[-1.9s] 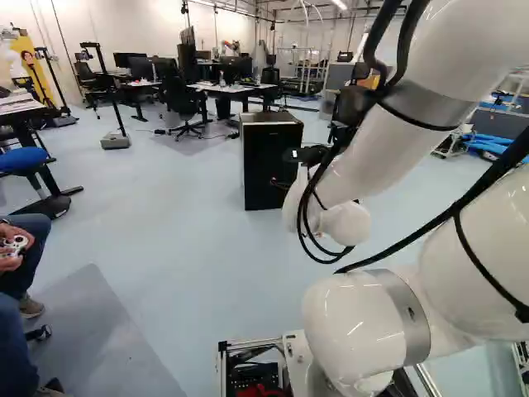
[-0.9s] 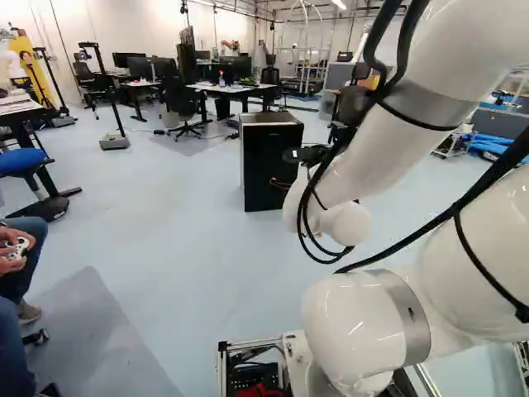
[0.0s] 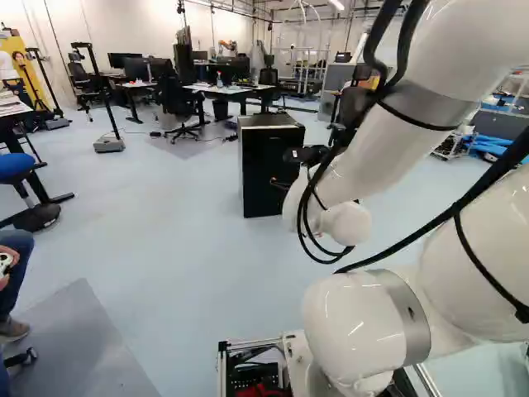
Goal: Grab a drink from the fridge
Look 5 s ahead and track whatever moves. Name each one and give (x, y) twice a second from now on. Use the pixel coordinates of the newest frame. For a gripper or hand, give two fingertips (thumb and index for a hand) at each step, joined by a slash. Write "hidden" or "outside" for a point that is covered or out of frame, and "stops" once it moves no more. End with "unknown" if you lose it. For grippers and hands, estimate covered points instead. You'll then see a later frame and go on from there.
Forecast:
black mini fridge door: (272, 173) (273, 176) (273, 179) (273, 183) (275, 186) (277, 189) (280, 193) (282, 197) (285, 200) (289, 205) (292, 209)
hand on the left: (5, 253)/(14, 264) (0, 264)/(4, 274) outside outside outside outside outside outside outside outside outside

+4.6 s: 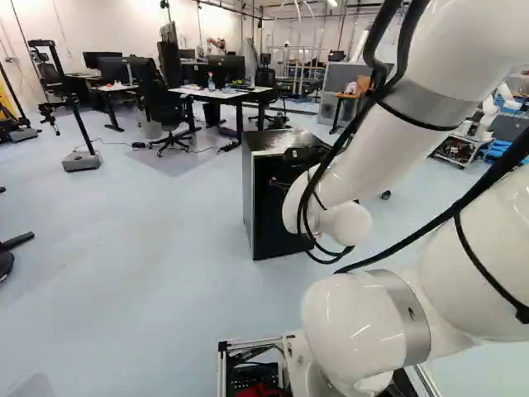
black mini fridge door: (289, 206) (293, 209) (295, 210) (297, 212) (300, 213) (303, 214) (306, 214) stops

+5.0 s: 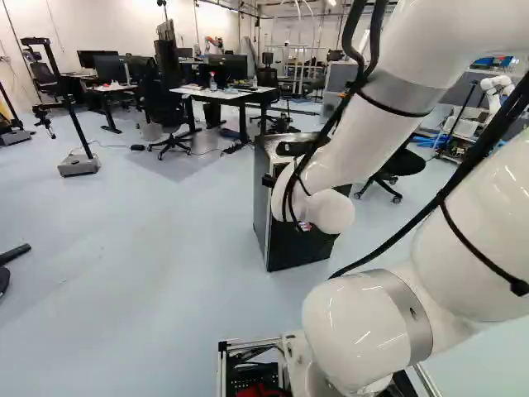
robot's right gripper: (268, 177)/(303, 177) (266, 174)/(301, 176) (265, 172)/(300, 176) (262, 172)/(296, 176) (259, 173)/(293, 177) (260, 174)/(293, 179) (261, 173)/(293, 178) (261, 174)/(293, 179) (261, 174)/(292, 179) (264, 171)/(294, 177) (267, 168)/(296, 176)

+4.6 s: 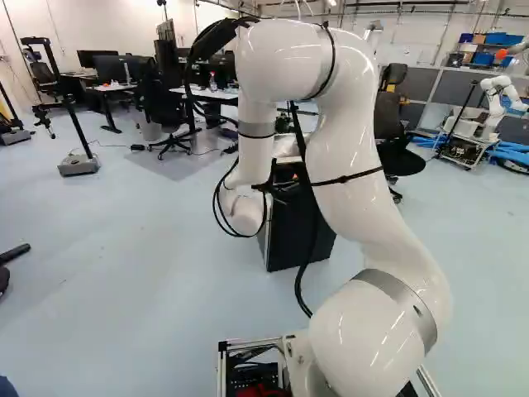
black mini fridge door: (308, 215) (308, 215) (308, 215) (308, 215) (308, 215) (309, 217) (310, 220) (311, 222) (313, 226) (316, 229) (319, 232)
robot's right gripper: (264, 170)/(294, 177) (267, 168)/(296, 176) (270, 168)/(298, 177) (273, 169)/(300, 179) (275, 169)/(301, 180) (278, 170)/(304, 182) (282, 173)/(309, 186) (287, 178)/(315, 191) (292, 183)/(321, 196) (298, 187)/(329, 200) (305, 190)/(338, 204)

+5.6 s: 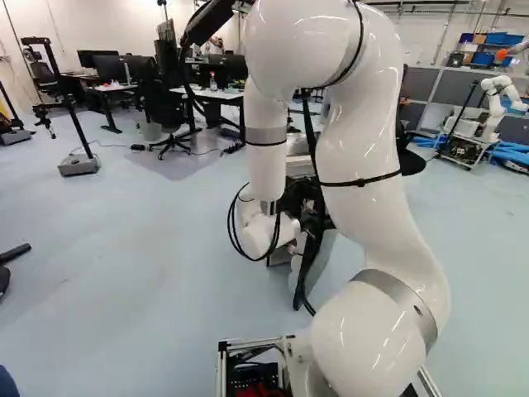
black mini fridge door: (324, 237) (331, 240) (338, 243) (346, 245) (355, 246) (363, 244) (371, 243) (376, 240) (380, 237) (385, 234) (386, 233)
robot's right gripper: (318, 195)/(352, 210) (331, 201)/(366, 218) (346, 205)/(381, 226) (355, 204)/(388, 227) (365, 202)/(394, 228) (377, 204)/(401, 233) (389, 205)/(409, 235) (401, 205)/(416, 237) (411, 206)/(421, 238) (422, 205)/(428, 237) (433, 204)/(435, 236)

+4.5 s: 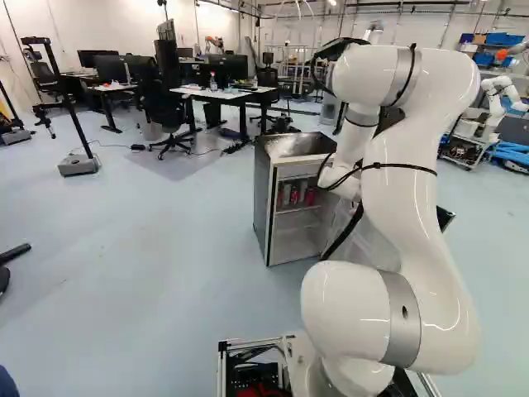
robot's right gripper: (422, 205)/(428, 237) (433, 204)/(435, 236) (430, 200)/(436, 232) (413, 191)/(433, 220) (390, 184)/(420, 208) (369, 181)/(403, 200) (351, 180)/(387, 195) (331, 182)/(365, 192) (316, 183)/(347, 188) (305, 184)/(334, 187) (301, 189)/(328, 191)

